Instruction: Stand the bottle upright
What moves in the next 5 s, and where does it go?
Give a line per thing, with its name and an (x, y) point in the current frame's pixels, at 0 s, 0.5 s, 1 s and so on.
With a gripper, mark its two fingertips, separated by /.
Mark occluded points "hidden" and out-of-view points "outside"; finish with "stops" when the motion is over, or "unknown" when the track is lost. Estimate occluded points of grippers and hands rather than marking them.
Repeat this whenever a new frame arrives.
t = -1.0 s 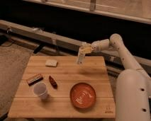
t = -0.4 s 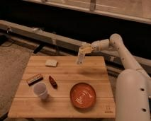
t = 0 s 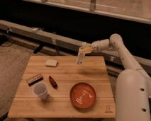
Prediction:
clear plastic bottle: (81, 54) (81, 54) (84, 53) (83, 54) (82, 56) (82, 58) (82, 59) (81, 60) (81, 60) stops
robot's right gripper: (80, 52)/(80, 51) (79, 54)/(80, 49) (81, 54)/(82, 49) (81, 52)/(81, 52) (79, 55)/(79, 54) (79, 56)/(79, 56) (79, 57)/(79, 57) (78, 58)/(78, 57) (78, 61)/(78, 56) (79, 64)/(78, 54) (78, 64)/(78, 55)

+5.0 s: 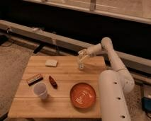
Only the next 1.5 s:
robot's right gripper: (78, 64)/(78, 55) (79, 63)/(78, 53) (80, 60)/(80, 50) (80, 60)/(80, 50)

